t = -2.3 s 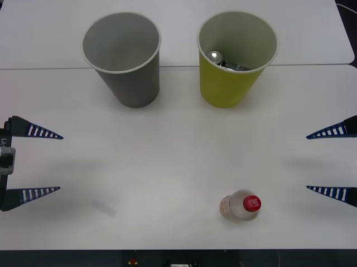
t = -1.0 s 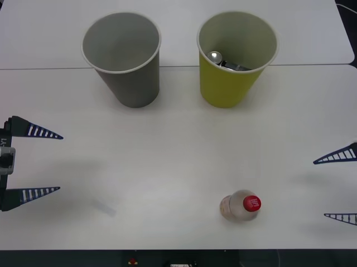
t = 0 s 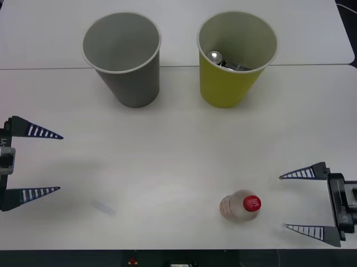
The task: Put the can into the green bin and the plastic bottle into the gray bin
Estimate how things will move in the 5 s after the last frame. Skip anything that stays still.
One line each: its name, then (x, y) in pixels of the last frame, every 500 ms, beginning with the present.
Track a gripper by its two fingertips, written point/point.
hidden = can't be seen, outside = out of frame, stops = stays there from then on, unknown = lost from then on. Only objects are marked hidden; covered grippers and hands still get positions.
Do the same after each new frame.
clear plastic bottle with red cap: (239, 206) (239, 206) (239, 206) (240, 207) (241, 204) (243, 197) (247, 180) (253, 159) (252, 141) (246, 111) (201, 66)
robot's right gripper: (287, 224)/(282, 180) (260, 226)/(257, 184) (238, 229)/(238, 187) (230, 226)/(230, 190) (230, 213)/(230, 205) (230, 205)/(230, 197) (233, 185)/(233, 176) (238, 163)/(240, 155) (237, 148)/(239, 140) (230, 120)/(233, 112) (186, 74)/(189, 67)

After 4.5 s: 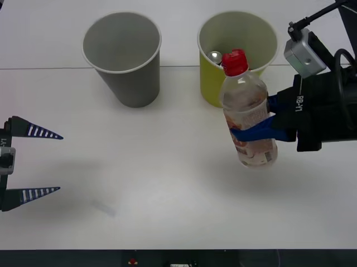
clear plastic bottle with red cap: (249, 114) (204, 69) (156, 37) (115, 14) (109, 12) (117, 49) (136, 66) (131, 68) stops
robot's right gripper: (232, 122)/(234, 114) (190, 78)/(193, 70) (137, 27)/(141, 21) (100, 11)/(106, 6) (96, 10)/(101, 5) (83, 14)/outside (93, 13)/outside (142, 28)/outside (203, 73)/(215, 31) (261, 114)/(262, 65) (288, 146)/(286, 97)

